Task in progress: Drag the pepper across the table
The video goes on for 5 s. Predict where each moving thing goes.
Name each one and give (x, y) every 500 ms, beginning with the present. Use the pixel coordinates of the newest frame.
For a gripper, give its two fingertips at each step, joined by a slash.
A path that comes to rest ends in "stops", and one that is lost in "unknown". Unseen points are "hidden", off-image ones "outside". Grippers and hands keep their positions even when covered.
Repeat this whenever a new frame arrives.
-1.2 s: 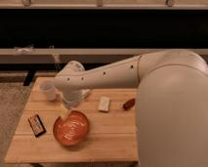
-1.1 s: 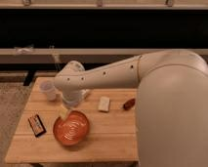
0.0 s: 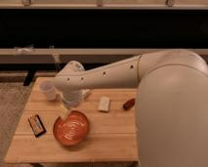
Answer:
red pepper: (130, 104) (130, 104) (130, 104) hidden hidden (130, 104) (130, 104) (128, 104) (126, 104) (120, 106) (112, 112)
robot's right gripper: (64, 119)/(81, 102) (64, 119)/(81, 102) (64, 119)/(81, 102) (72, 115)/(90, 101) (89, 110)/(108, 101) (107, 110)/(127, 106) (113, 109)/(133, 108) (118, 110)/(131, 111) (123, 110)/(125, 111) (119, 111)/(120, 111) (110, 118)/(111, 118)

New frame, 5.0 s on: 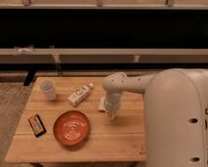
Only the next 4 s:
red pepper: (112, 112) (108, 120) (103, 128) (105, 138) (110, 147) (112, 151) (113, 155) (113, 159) (114, 161)
robot's right gripper: (110, 118)/(111, 118) (107, 127)/(108, 127) (104, 136)/(105, 136) (107, 147)/(111, 146) (108, 158)/(125, 153) (107, 160)/(129, 151) stops

